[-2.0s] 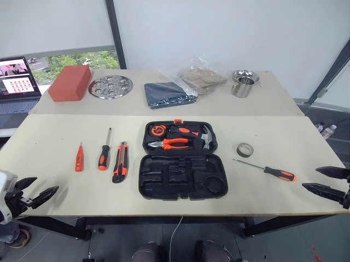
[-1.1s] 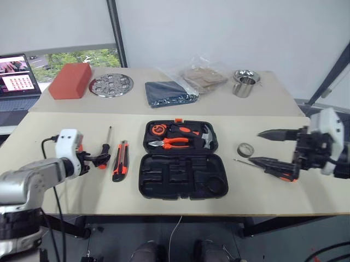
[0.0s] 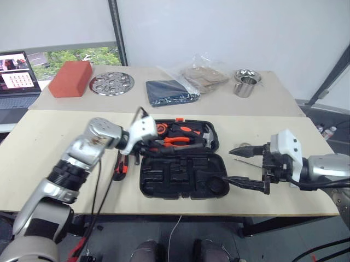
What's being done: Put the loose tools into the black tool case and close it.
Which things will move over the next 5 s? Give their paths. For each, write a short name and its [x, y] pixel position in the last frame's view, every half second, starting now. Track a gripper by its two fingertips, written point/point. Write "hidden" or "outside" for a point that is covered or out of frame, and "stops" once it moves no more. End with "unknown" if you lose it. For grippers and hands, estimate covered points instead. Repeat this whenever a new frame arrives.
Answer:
black and orange screwdriver: [172, 148] [175, 157] [176, 158] [177, 159] [173, 158] stops
black and orange screwdriver: [271, 171] [271, 171] [271, 171] [271, 171] [250, 166] [224, 159] [199, 161] [196, 162] [194, 163] stops
roll of black tape: [245, 150] [245, 150] [245, 150] [245, 150] hidden hidden [255, 136] stops
left gripper: [166, 148]/[163, 152] [169, 157]/[168, 160] [173, 156]/[171, 159] [176, 156]/[174, 157] [165, 154]/[161, 162] [156, 155]/[150, 170] [151, 155]/[144, 175] [152, 153]/[145, 173] [152, 152]/[146, 171] stops
right gripper: [229, 152]/[222, 178] [236, 158]/[228, 181] [248, 161]/[237, 182] [260, 164]/[246, 182] [262, 162]/[252, 175] [234, 159]/[231, 169] [208, 159]/[210, 167] [202, 160]/[203, 167] [195, 162]/[196, 167] [190, 162]/[190, 166] [186, 157]/[186, 160]

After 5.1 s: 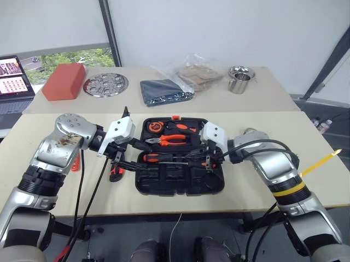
orange voltage tester pen: [79, 159] [79, 159] [81, 155] [74, 156] [94, 159] [151, 164] [164, 167] stops
left gripper: [153, 151]/[147, 170] [151, 152]/[145, 171] [52, 172]/[74, 178] [58, 161]/[73, 160] [92, 160]/[96, 161] [149, 160]/[147, 167] [164, 160]/[161, 170] [166, 163]/[164, 170] [166, 165]/[165, 168] stops
right gripper: [185, 156]/[185, 158] [185, 160]/[186, 162] [177, 139]/[176, 164] [179, 144]/[176, 169] [188, 152]/[184, 178] [202, 161]/[195, 185] [204, 159]/[197, 184] stops

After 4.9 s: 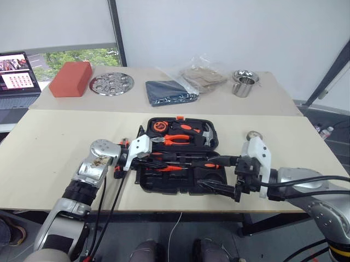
orange and black utility knife: [120, 162] [120, 162] [120, 162] [120, 162] [118, 160] [121, 155] [170, 181] [176, 182] stops
left gripper: [168, 165]/[166, 167] [167, 163]/[166, 165] [116, 165]/[126, 171] [92, 167]/[108, 172] [120, 155]/[129, 155] [124, 149]/[128, 156] [172, 173]/[171, 187] [176, 170]/[172, 189] [182, 176]/[180, 178] [177, 172]/[175, 176] [166, 149]/[163, 165]
right gripper: [207, 159]/[199, 182] [207, 160]/[199, 182] [198, 155]/[191, 177] [191, 153]/[186, 175] [192, 159]/[187, 180] [200, 164]/[194, 186] [203, 168]/[197, 189] [211, 170]/[201, 193] [209, 168]/[200, 192] [222, 173]/[211, 195] [279, 180]/[262, 195]

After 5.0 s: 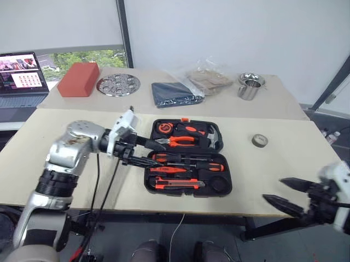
black and orange screwdriver: [173, 158] [173, 158] [173, 158] [173, 158] [173, 158] [173, 158] [173, 158] [171, 161] [169, 164] [167, 168] [166, 168]
black and orange screwdriver: [195, 164] [195, 164] [195, 164] [195, 164] [195, 164] [195, 164] [195, 164] [194, 167] [194, 172] [194, 176] [192, 176]
orange voltage tester pen: [164, 169] [164, 169] [164, 169] [164, 169] [164, 169] [164, 169] [164, 169] [162, 172] [161, 176] [159, 180] [158, 181]
orange and black utility knife: [176, 184] [172, 184] [172, 184] [172, 184] [172, 184] [172, 184] [172, 184] [171, 187] [169, 192] [168, 196] [166, 197]
roll of black tape: [259, 139] [254, 137] [252, 135] [251, 133] [224, 171] [216, 183] [215, 183] [214, 187] [213, 192] [213, 196] [211, 196]
black tool case: [182, 157] [182, 157] [182, 157] [182, 157] [182, 157] [182, 157] [182, 157] [181, 160] [180, 165] [179, 169] [178, 169]
left gripper: [166, 149]/[163, 165] [173, 144]/[167, 168] [170, 145]/[167, 170] [167, 147]/[167, 172] [167, 153]/[165, 179] [166, 154]/[163, 181] [135, 156]/[135, 163] [133, 155]/[132, 157] [130, 148]/[129, 150] [139, 138]/[138, 140] [142, 138]/[141, 141]
right gripper: [279, 180]/[262, 195] [271, 137]/[254, 148] [260, 133]/[248, 143] [249, 130]/[243, 138] [226, 173]/[220, 181] [215, 175]/[213, 186] [227, 162]/[227, 166] [229, 158]/[226, 161] [233, 149]/[226, 155] [220, 141]/[217, 143] [213, 140]/[212, 142]

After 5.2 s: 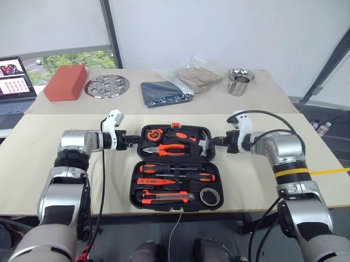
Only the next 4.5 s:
black and orange screwdriver: [166, 168] [169, 157] [172, 148] hidden hidden hidden hidden hidden hidden hidden
black and orange screwdriver: [191, 176] [195, 163] [197, 153] hidden hidden hidden hidden hidden hidden hidden
orange voltage tester pen: [157, 181] [162, 168] [166, 158] hidden hidden hidden hidden hidden hidden hidden
orange and black utility knife: [166, 197] [170, 182] [174, 170] hidden hidden hidden hidden hidden hidden hidden
roll of black tape: [210, 196] [213, 181] [215, 169] hidden hidden hidden hidden hidden hidden hidden
black tool case: [177, 169] [182, 151] [188, 147] [192, 160] [193, 161] [196, 162] [195, 162] [194, 161] [193, 160] [191, 161]
left gripper: [143, 139]/[143, 141] [145, 129]/[145, 131] [130, 128]/[132, 132] [131, 135]/[135, 140] [169, 135]/[168, 137] [174, 145]/[173, 147] [183, 155]/[182, 157] [187, 156]/[186, 158] [189, 154]/[188, 157] [180, 154]/[179, 157]
right gripper: [211, 140]/[211, 142] [219, 130]/[219, 132] [230, 147]/[229, 152] [231, 183]/[229, 190] [224, 178]/[224, 179] [231, 172]/[230, 174] [221, 181]/[221, 182] [216, 182]/[216, 184] [209, 175]/[209, 177] [224, 164]/[218, 171]

